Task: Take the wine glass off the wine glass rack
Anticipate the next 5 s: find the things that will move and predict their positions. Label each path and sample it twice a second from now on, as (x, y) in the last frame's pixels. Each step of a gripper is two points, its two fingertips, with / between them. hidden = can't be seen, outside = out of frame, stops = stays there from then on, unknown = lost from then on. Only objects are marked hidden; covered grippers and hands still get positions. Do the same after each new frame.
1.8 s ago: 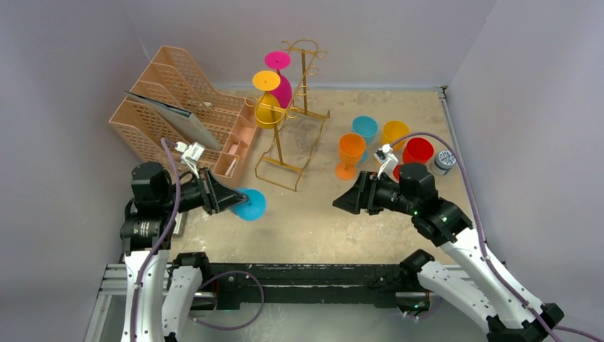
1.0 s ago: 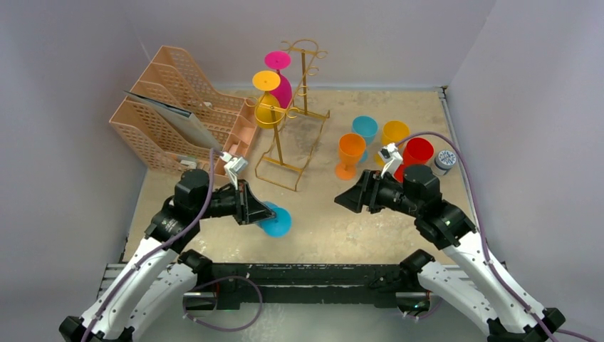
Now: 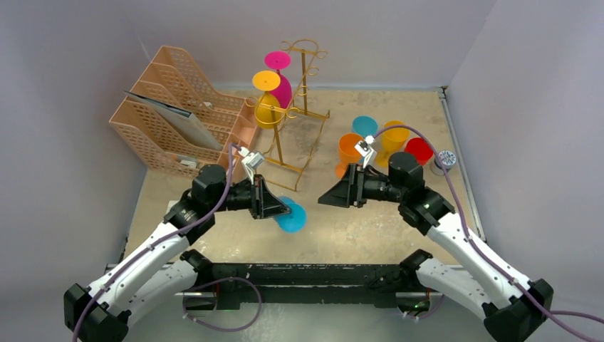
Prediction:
blue wine glass: (289, 214) (295, 211) (296, 213) (302, 211) (306, 208) (305, 206) (305, 205) (303, 201) (302, 199) (297, 198) (295, 195)
robot's left gripper: (290, 209)/(291, 209) (295, 204)/(295, 205) (295, 204)/(296, 204) (287, 210)/(291, 215) (297, 214)/(300, 219) (300, 210)/(302, 213) (302, 215)/(304, 217) (303, 216)/(303, 216) (302, 217)/(303, 218) (295, 224)/(295, 225) (290, 230)/(290, 231)
robot's right gripper: (319, 199)/(326, 199) (306, 212)/(310, 211) (303, 206)/(304, 206) (309, 206)/(309, 206) (313, 203)/(313, 203) (312, 202)/(312, 202) (312, 201)/(312, 201) (312, 203)/(312, 203) (312, 207)/(316, 204) (318, 204)/(329, 197) (318, 197)/(334, 191)

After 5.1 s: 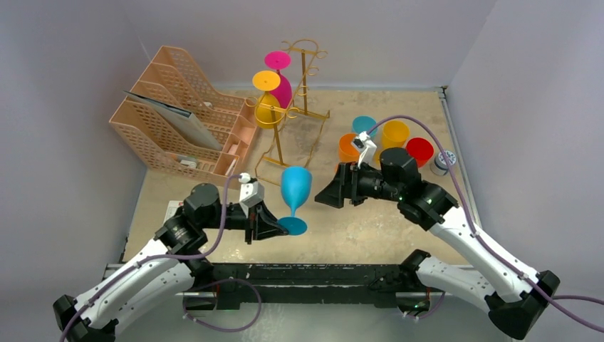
blue wine glass: (295, 194) (299, 197) (303, 201) (306, 205) (308, 208) (310, 210) (310, 210) (311, 215) stops
robot's left gripper: (288, 230)/(288, 231) (288, 234)/(288, 236) (286, 242)/(286, 243) (285, 245)/(285, 247) (285, 247)/(284, 248) (287, 246)/(285, 250) (286, 248)/(286, 250) (285, 251)/(284, 253) (283, 252)/(283, 254) (284, 251)/(283, 253) (286, 242)/(281, 256)
robot's right gripper: (316, 196)/(332, 192) (319, 185)/(329, 181) (314, 182)/(321, 178) (314, 185)/(316, 182) (314, 189)/(314, 188) (315, 191)/(315, 191) (314, 190)/(314, 190) (319, 202)/(318, 202) (321, 206)/(321, 206) stops

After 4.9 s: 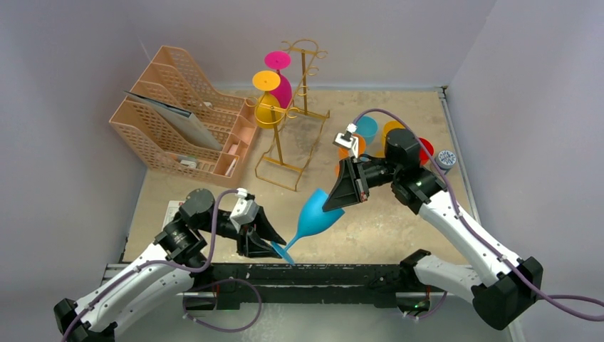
blue wine glass: (315, 217) (322, 216) (342, 210) (367, 204) (380, 179) (381, 168) stops
robot's left gripper: (286, 244)/(283, 254) (282, 232)/(277, 259) (265, 211)/(273, 239) (240, 195)/(261, 212) (236, 198)/(258, 212) (231, 196)/(254, 210) (229, 197)/(253, 211) (229, 198)/(252, 211) (231, 198)/(254, 213) (234, 182)/(260, 198) (239, 127)/(270, 144)
robot's right gripper: (323, 207)/(323, 207) (323, 208)/(323, 208) (331, 203)/(331, 203) (364, 200)/(365, 200) (382, 179)/(382, 179) (374, 163)/(375, 163) (374, 162)/(374, 162) (371, 157)/(374, 157) (371, 153)/(376, 153) (361, 172)/(376, 168) (346, 193)/(358, 189)

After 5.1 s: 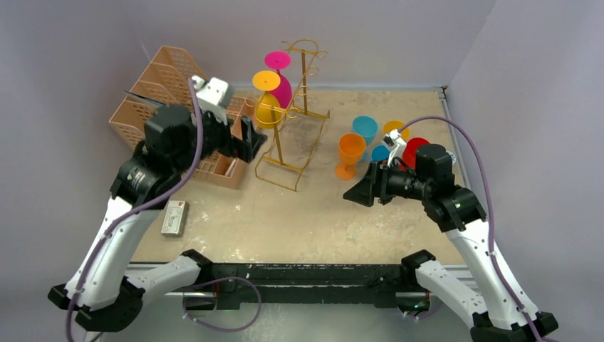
yellow wine glass: (268, 104) (268, 104) (268, 104) (268, 103) (268, 104) (267, 101) (264, 99) (270, 105) (264, 97) (259, 87) (254, 87)
robot's left gripper: (234, 120)/(265, 135) (224, 93)/(249, 94) (241, 81)/(256, 78) (253, 80)/(258, 78) (255, 78)/(259, 76) (256, 75)/(257, 75) (257, 75)/(258, 74) (258, 78)/(260, 77) (258, 76)/(259, 76) (257, 69)/(257, 68) (249, 66)/(249, 66)

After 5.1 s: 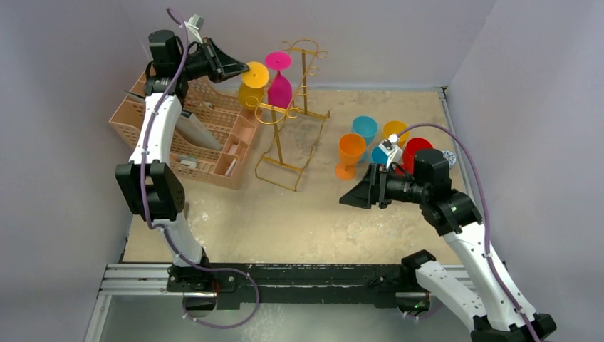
yellow wine glass: (253, 87) (240, 78) (228, 86) (234, 139) (250, 182) (263, 202) (275, 207) (283, 208) (289, 207) (293, 205) (293, 202)
robot's left gripper: (247, 66)/(248, 66) (233, 60)/(233, 60) (220, 70)/(221, 70) (231, 137)/(231, 138) (244, 177)/(244, 178) (263, 197)/(263, 198) (271, 200)/(271, 200) (280, 198)/(280, 198) (282, 199)/(283, 201) (280, 214)/(284, 219) (293, 215)/(294, 217)
robot's right gripper: (341, 198)/(352, 197) (341, 199)/(352, 198) (341, 199)/(351, 197) (338, 195)/(348, 193) (335, 187)/(343, 187) (325, 187)/(333, 189) (313, 197)/(319, 196) (296, 208)/(299, 207) (295, 212)/(296, 212) (300, 209)/(300, 209) (300, 209)/(300, 209)

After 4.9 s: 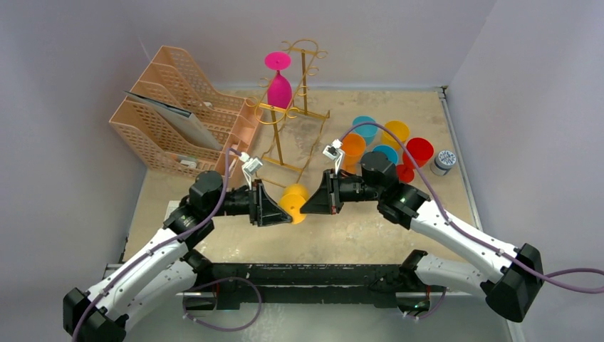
yellow wine glass: (293, 203) (292, 199) (292, 198) (289, 200) (290, 197) (296, 197) (299, 201) (302, 202) (304, 203) stops
robot's left gripper: (290, 214)/(292, 217) (294, 216)/(294, 216) (294, 216)/(294, 217) (292, 220)/(293, 220) (289, 229)/(289, 230) (284, 236)/(284, 237) (284, 240)/(284, 242) stops
robot's right gripper: (300, 209)/(300, 209) (301, 209)/(301, 209) (301, 209)/(302, 209) (301, 213)/(305, 209) (313, 205)/(325, 196) (318, 201)/(335, 193) (316, 181)/(326, 177) (309, 181)/(311, 180) (310, 185)/(310, 185) stops

